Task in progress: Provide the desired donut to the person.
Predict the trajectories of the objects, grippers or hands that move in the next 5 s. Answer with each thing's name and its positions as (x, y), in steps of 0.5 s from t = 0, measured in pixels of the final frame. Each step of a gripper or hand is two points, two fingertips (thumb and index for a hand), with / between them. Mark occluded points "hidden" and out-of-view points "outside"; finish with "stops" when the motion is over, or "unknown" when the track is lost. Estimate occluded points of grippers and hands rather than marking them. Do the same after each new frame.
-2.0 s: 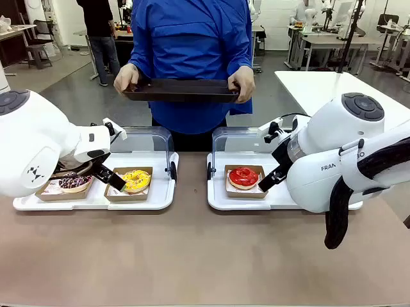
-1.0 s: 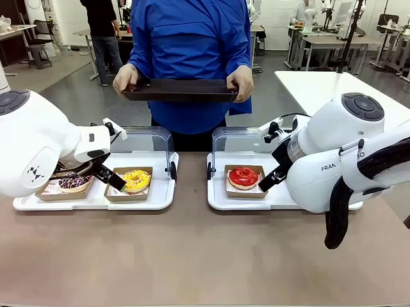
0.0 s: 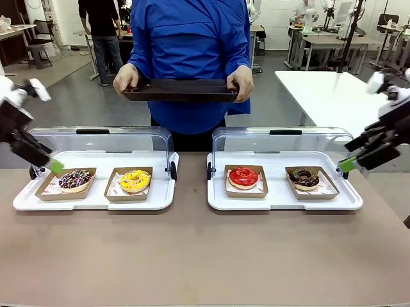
black serving tray: (180, 90) (181, 91) (181, 90) (181, 90) (181, 90) (182, 92) (191, 93) (190, 91) (190, 90) (189, 90) (184, 91)
hand on the left: (134, 86)/(122, 90) (134, 87)/(123, 91) (135, 87)/(123, 91) (135, 86)/(124, 91) (134, 86)/(123, 91) (135, 88)/(125, 92) (143, 87)/(135, 92) (143, 84)/(133, 88) (144, 81)/(133, 84) (142, 81)/(131, 84) (137, 81)/(125, 84)
hand on the right: (230, 88)/(238, 100) (231, 88)/(238, 101) (231, 88)/(238, 101) (231, 88)/(238, 101) (230, 88)/(238, 101) (231, 90)/(239, 103) (239, 95)/(247, 107) (307, 115)/(322, 127) stops
robot's left gripper: (62, 171)/(52, 157) (7, 150)/outside outside outside stops
robot's right gripper: (346, 150)/(340, 168) (358, 139)/(351, 156) (359, 122)/(350, 138) stops

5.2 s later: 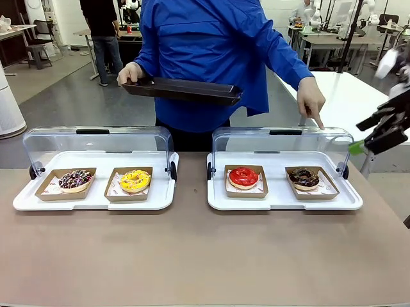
chocolate donut in cardboard box: (311, 182) (311, 182) (311, 182) (311, 182) (311, 182) (311, 182) (311, 180) (322, 175) (346, 136) (341, 133) (343, 132)
hand on the right: (304, 115)/(323, 129) (301, 118)/(323, 129) (301, 118)/(323, 129) (301, 118)/(322, 129) (301, 118)/(322, 129) (302, 117)/(322, 129) (302, 117)/(322, 129) (302, 117)/(322, 129) (301, 117)/(322, 129) (301, 116)/(320, 127) (274, 102)/(278, 112)
robot's right gripper: (359, 129)/(350, 149) (347, 165)/(357, 190) (331, 187)/(344, 210) (325, 182)/(336, 204) (327, 185)/(333, 198) (325, 193)/(326, 196) (327, 195)/(327, 195) (345, 187)/(345, 187) (382, 155)/(383, 156) (377, 151)/(377, 152) (378, 151)/(379, 151)

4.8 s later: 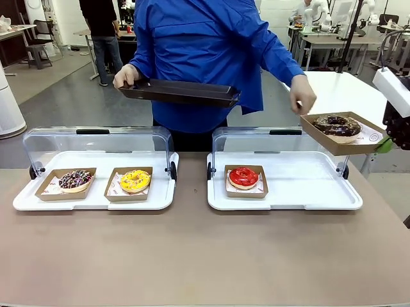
chocolate donut in cardboard box: (343, 132) (342, 132) (342, 132) (342, 132) (342, 132) (342, 132) (342, 132) (318, 117) (244, 107) (226, 112) (225, 111)
black serving tray: (179, 93) (182, 95) (186, 94) (189, 105) (192, 116) (193, 121) stops
hand on the left: (131, 84)/(120, 87) (133, 86)/(121, 90) (139, 81)/(126, 89) (140, 89)/(129, 103) (142, 98)/(131, 118) (141, 103)/(132, 124) stops
hand on the right: (295, 110)/(304, 114) (242, 90)/(238, 107) (238, 98)/(247, 104) (243, 105)/(251, 111) (248, 112)/(255, 119) (250, 116)/(255, 122) stops
robot's right gripper: (379, 150)/(379, 151) (378, 151)/(379, 151) (378, 151)/(379, 151) (378, 151)/(379, 151) (378, 151)/(379, 151) (378, 151)/(379, 151) (378, 151)/(379, 151) (355, 137)/(355, 138) (257, 115)/(257, 115) (241, 126)/(241, 126) (240, 123)/(240, 123)

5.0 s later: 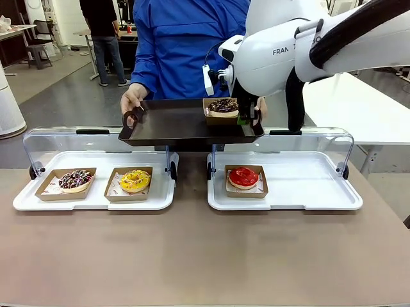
chocolate donut in cardboard box: (225, 111) (224, 114) (224, 116) (223, 115) (222, 113) (222, 110) (222, 103) (218, 99) (214, 98) stops
black serving tray: (192, 122) (192, 122) (191, 122) (190, 121) (189, 118) (189, 114) (189, 106) (186, 101) (182, 100) stops
hand on the left: (139, 106)/(131, 125) (139, 105)/(130, 125) (139, 105)/(130, 124) (137, 104)/(129, 123) (136, 102)/(129, 121) (135, 97)/(132, 115) (135, 92)/(136, 107) (135, 91)/(128, 99) (134, 95)/(125, 97) stops
hand on the right: (250, 116)/(255, 123) (250, 116)/(255, 123) (249, 116)/(254, 123) (248, 115)/(254, 122) (247, 112)/(253, 119) (246, 107)/(252, 115) (243, 99)/(250, 111) (238, 94)/(247, 109) (233, 94)/(244, 109) stops
robot's right gripper: (240, 123)/(240, 123) (238, 119)/(239, 128) (239, 117)/(242, 129) (237, 107)/(243, 129) (238, 108)/(245, 130) (237, 107)/(244, 129) (238, 106)/(244, 128) (304, 81)/(302, 101) (364, 82)/(353, 103) (375, 96)/(361, 116) (377, 98)/(362, 117)

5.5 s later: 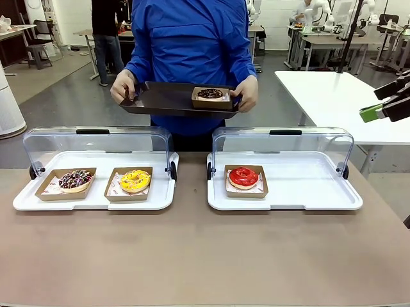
chocolate donut in cardboard box: (211, 97) (214, 97) (221, 95) (227, 98) (221, 97) (212, 95) (207, 96) stops
black serving tray: (179, 99) (183, 99) (191, 97) (198, 100) (192, 100) (181, 100) (177, 100) stops
hand on the left: (133, 97)/(124, 97) (135, 97)/(126, 96) (77, 112)/(53, 126) (81, 113)/(54, 126) (79, 114)/(55, 126) (78, 114)/(54, 126) stops
hand on the right: (231, 93)/(241, 109) (239, 97)/(243, 108) (245, 95)/(250, 106) (251, 97)/(256, 108) (245, 96)/(250, 107) (236, 94)/(241, 105) (231, 94)/(236, 105) stops
robot's left gripper: outside outside outside outside outside outside outside/(9, 162) outside/(16, 167) (22, 207)/(40, 184) (34, 204)/(48, 182) (37, 204)/(50, 184)

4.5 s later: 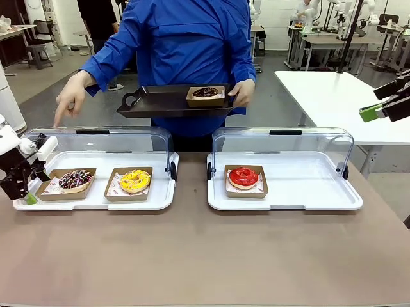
chocolate donut in cardboard box: (206, 97) (207, 97) (207, 96) (207, 96) (207, 96) (206, 97) (207, 100) (209, 101) (212, 101) (212, 101) (220, 105)
purple sprinkled donut in cardboard box: (67, 184) (67, 184) (67, 184) (68, 182) (69, 180) (53, 182) (13, 154) (1, 121) stops
black serving tray: (176, 101) (177, 101) (177, 102) (177, 102) (177, 102) (177, 103) (178, 106) (179, 106) (182, 105) (181, 105) (187, 110)
hand on the left: (75, 114)/(55, 126) (75, 114)/(55, 126) (76, 115)/(55, 126) (77, 116)/(55, 126) (77, 116)/(55, 126) (80, 113)/(66, 126) (124, 102)/(118, 114) (133, 100)/(129, 110) (134, 98)/(130, 108) (134, 98)/(129, 108) (136, 102)/(130, 114)
hand on the right: (229, 94)/(235, 105) (230, 94)/(236, 105) (230, 94)/(236, 105) (230, 94)/(236, 105) (231, 94)/(236, 105) (229, 95)/(236, 105) (230, 98)/(237, 109) (231, 101)/(239, 111) (233, 100)/(242, 111) (233, 100)/(242, 111) (243, 103)/(249, 113)
robot's left gripper: (34, 204)/(48, 182) (37, 204)/(50, 184) (45, 198)/(47, 195) (48, 199)/(50, 197) (49, 195)/(49, 194) (28, 194)/(28, 194) outside outside outside stops

